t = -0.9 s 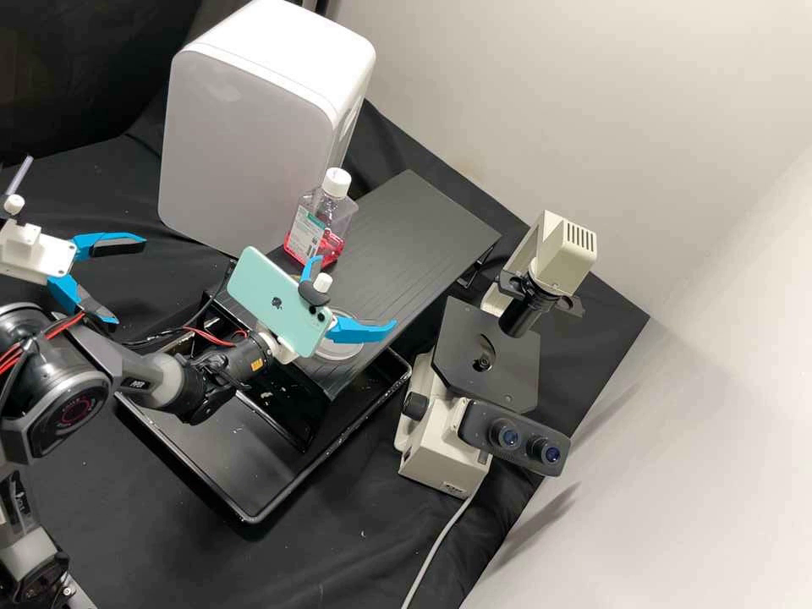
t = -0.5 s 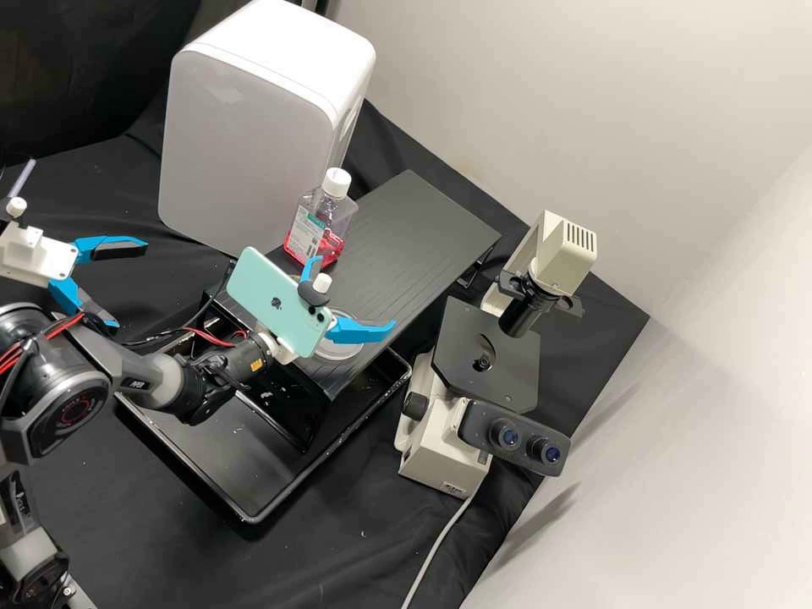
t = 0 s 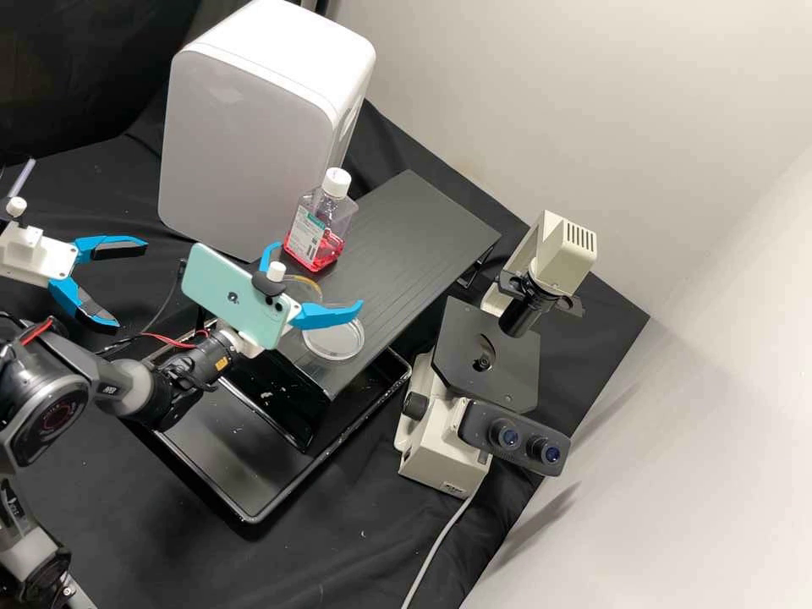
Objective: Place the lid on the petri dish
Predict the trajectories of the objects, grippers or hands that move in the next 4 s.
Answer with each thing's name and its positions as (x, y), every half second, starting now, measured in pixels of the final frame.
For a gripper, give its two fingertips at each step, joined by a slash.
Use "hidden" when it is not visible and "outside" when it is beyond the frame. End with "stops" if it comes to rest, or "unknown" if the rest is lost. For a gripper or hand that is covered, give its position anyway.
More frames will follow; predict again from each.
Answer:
clear petri dish lid: (292, 297) (292, 297) (292, 297) (292, 297) (293, 297) (295, 297) (302, 302) (317, 315) (331, 328)
right gripper: (280, 244)/(363, 302) (263, 254)/(347, 307) (252, 260)/(337, 310) (260, 262)/(337, 307) (268, 264)/(336, 306) (273, 266)/(334, 305) (282, 271)/(338, 311) (299, 282)/(352, 328) (316, 294)/(366, 346)

